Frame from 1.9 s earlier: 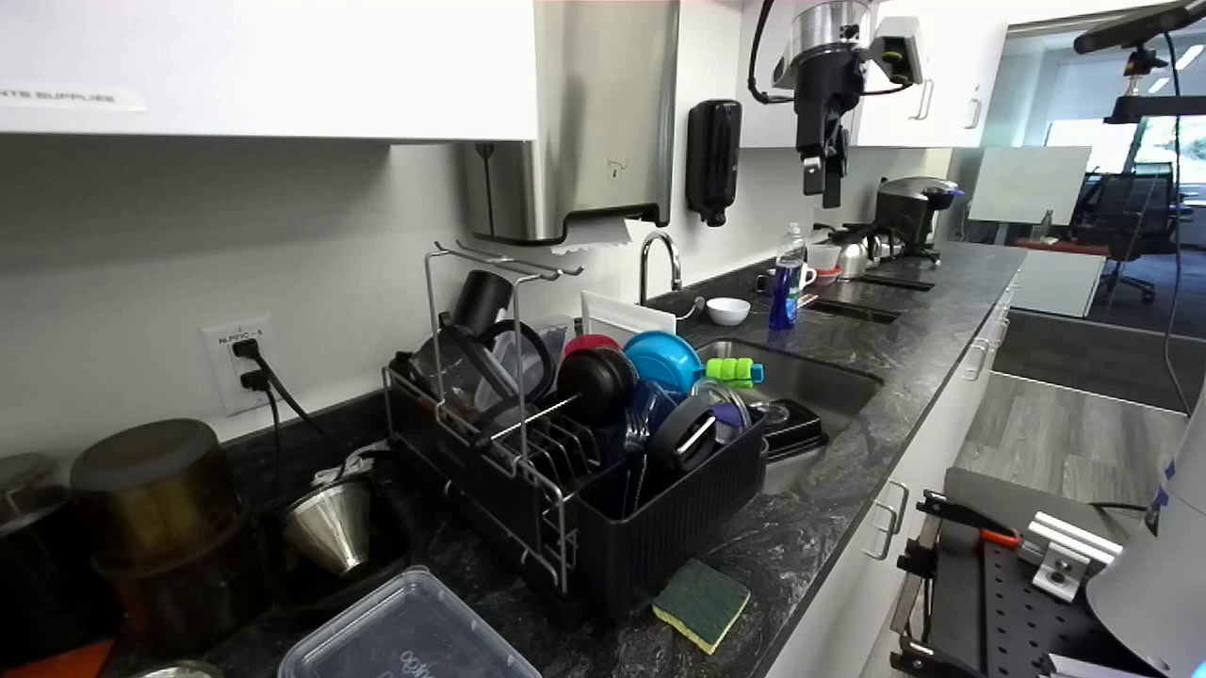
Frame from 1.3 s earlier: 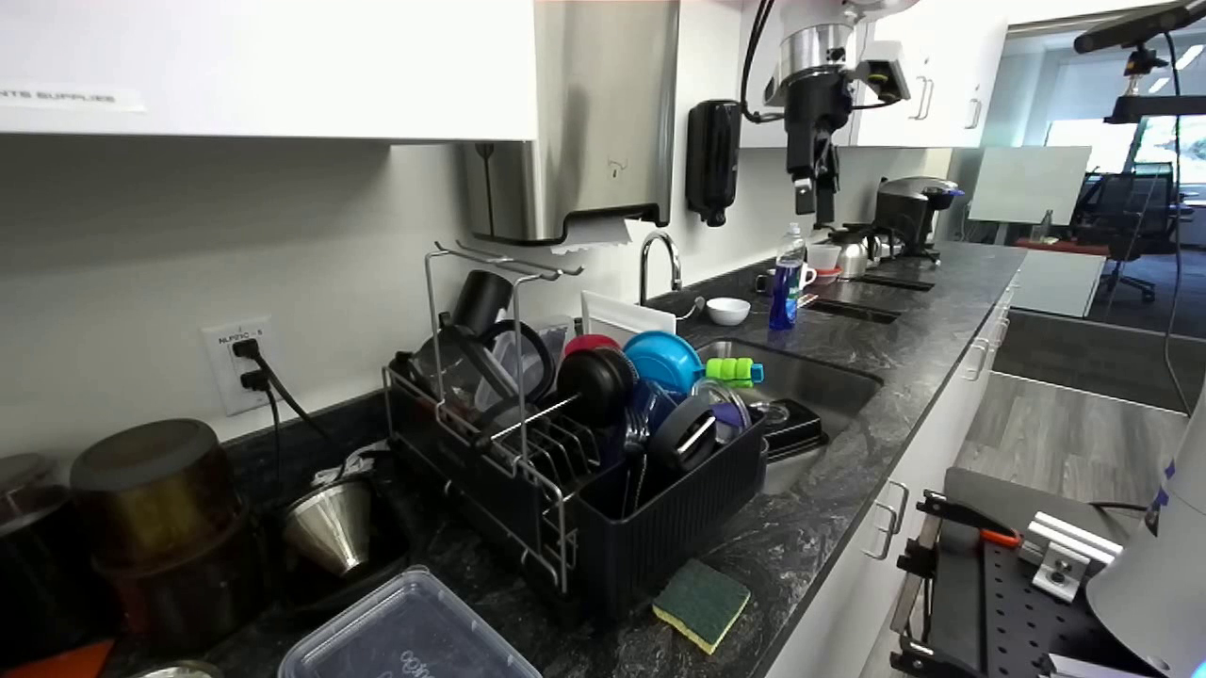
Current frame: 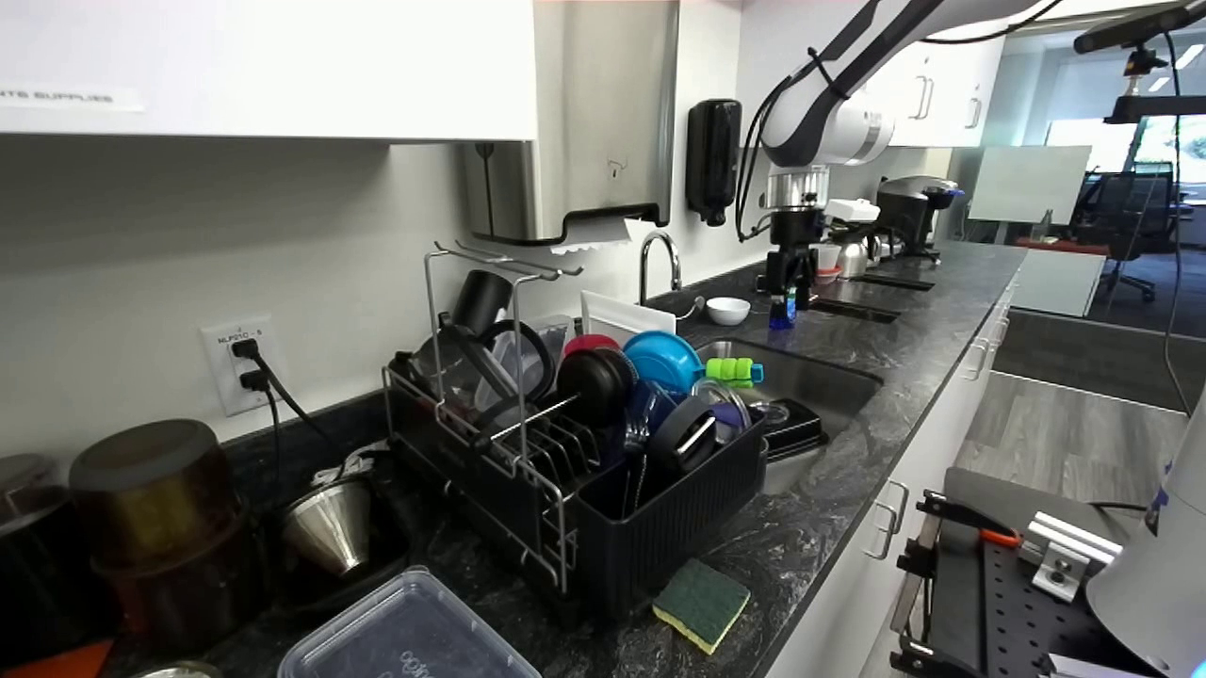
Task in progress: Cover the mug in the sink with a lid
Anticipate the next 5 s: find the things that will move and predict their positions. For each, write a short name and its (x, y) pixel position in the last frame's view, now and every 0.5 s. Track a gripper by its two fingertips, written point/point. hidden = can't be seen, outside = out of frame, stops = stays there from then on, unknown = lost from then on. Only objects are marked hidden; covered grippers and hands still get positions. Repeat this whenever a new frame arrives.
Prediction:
gripper: (801, 309)/(782, 317) (800, 307)/(781, 315) (800, 307)/(781, 315) (800, 307)/(781, 315) (800, 307)/(781, 315) (800, 307)/(781, 315) (800, 307)/(781, 315) (775, 307)/(756, 316) (744, 322)/(723, 332) (772, 336)/(749, 346) (772, 353)/(747, 364)

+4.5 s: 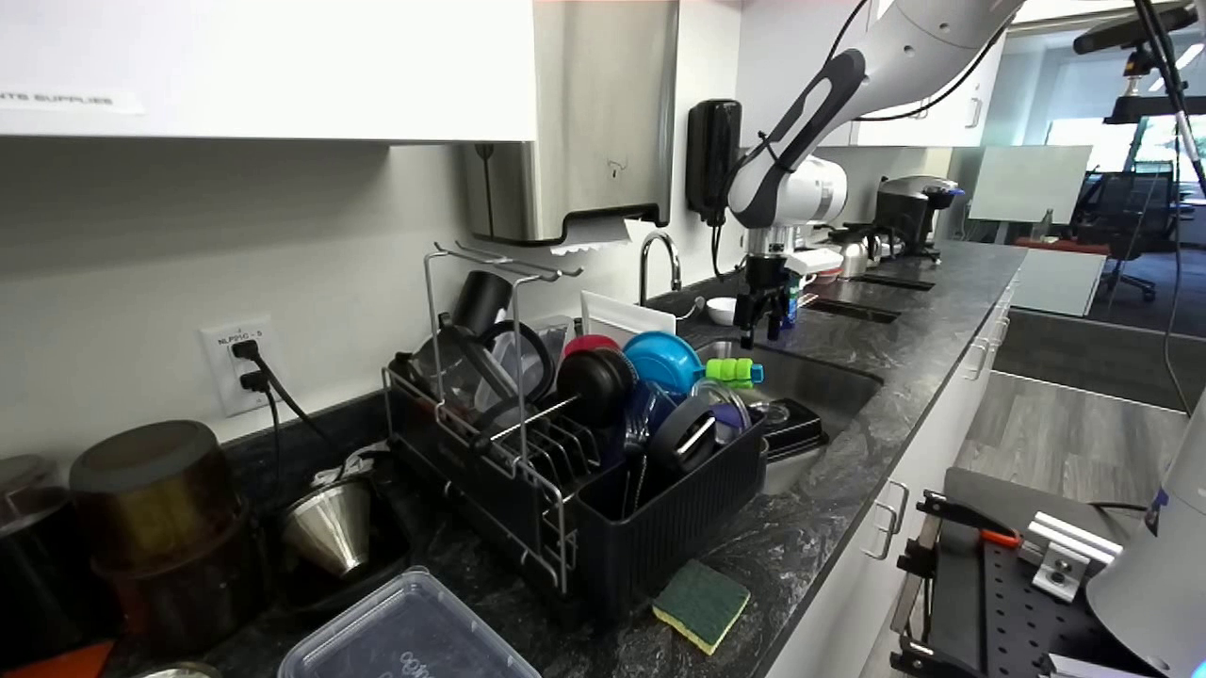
gripper: (773, 338)/(750, 348) (772, 353)/(747, 363) (762, 370)/(738, 381) (750, 385)/(726, 397) (763, 390)/(740, 403) (768, 406)/(743, 419) (768, 406)/(743, 419) (765, 412)/(740, 427) (763, 411)/(746, 422) stops

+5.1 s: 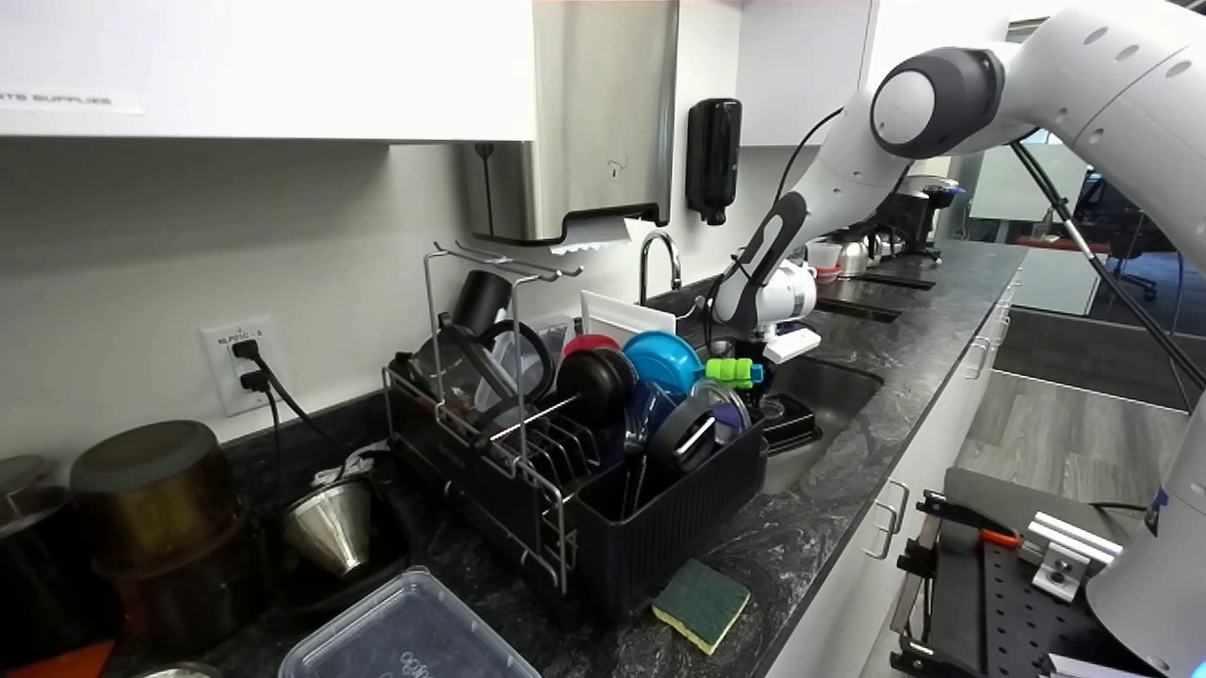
clear round lid: (761, 409) (773, 409) (778, 412) (778, 414) (778, 414) (779, 414) (780, 414) (781, 413) stops
gripper: (756, 413)/(753, 415) (768, 413)/(765, 415) (771, 407)/(768, 410) (770, 397)/(767, 399) (776, 413)/(767, 422) stops

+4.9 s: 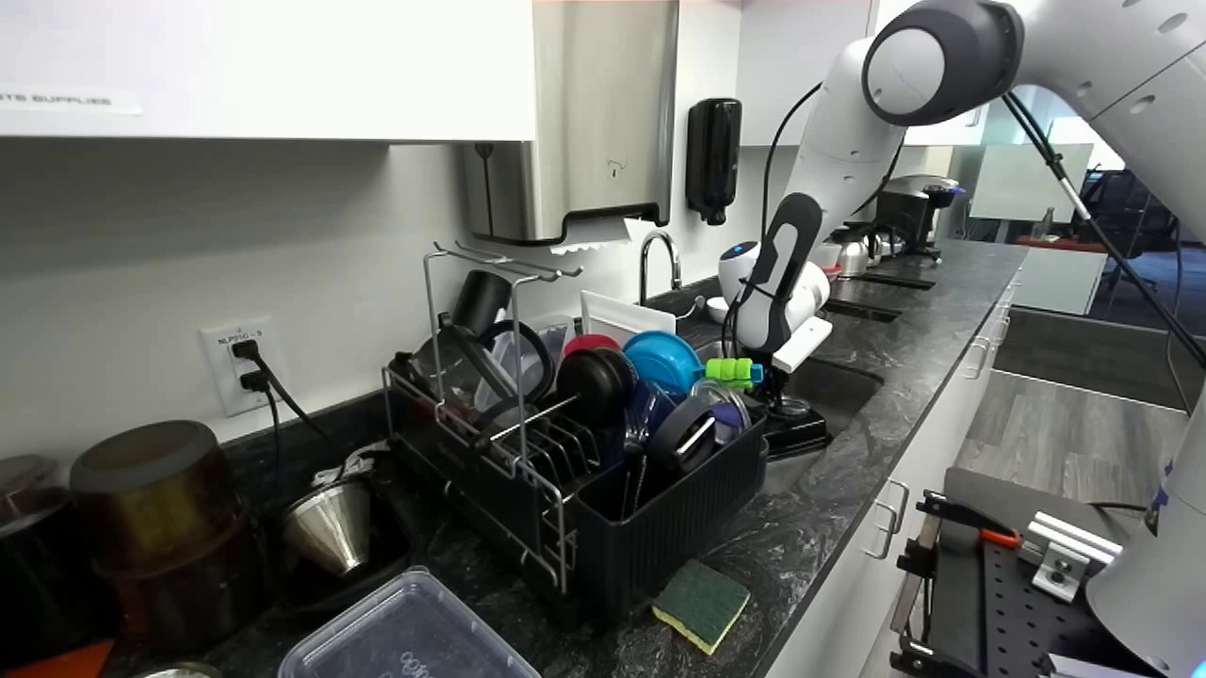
clear round lid: (788, 407) (790, 409) (789, 406) (780, 402) (762, 408) (741, 417) (742, 426) (748, 436) stops
gripper: (779, 407)/(776, 410) (783, 413)/(781, 415) (780, 406)/(777, 408) (768, 397)/(765, 399) (751, 404)/(748, 406) (733, 418)/(729, 419) (734, 425)/(730, 426) (737, 430)/(733, 432) (740, 432)/(737, 435) (744, 432)/(737, 437) (755, 424)/(732, 442)

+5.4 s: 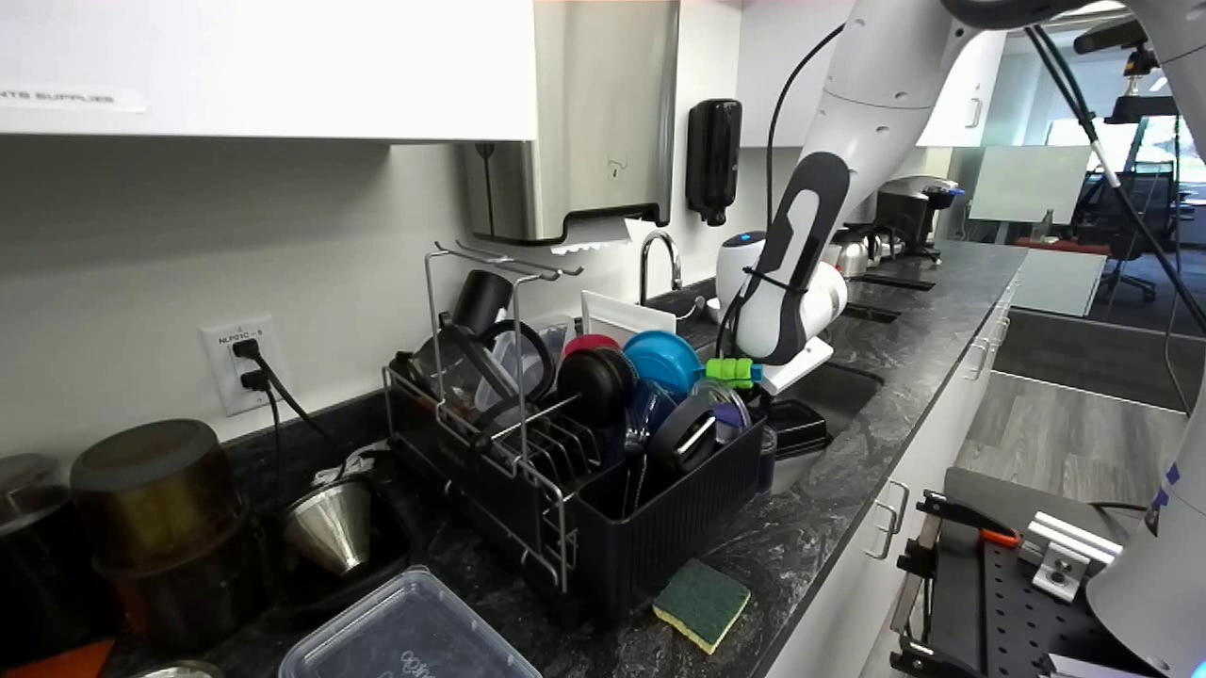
gripper: (763, 414)/(732, 437) (779, 395)/(752, 417) (779, 391)/(765, 409) (769, 401)/(765, 407) (766, 416)/(766, 416) (760, 420)/(760, 420) (754, 421)/(754, 422) (750, 430)/(750, 430) stops

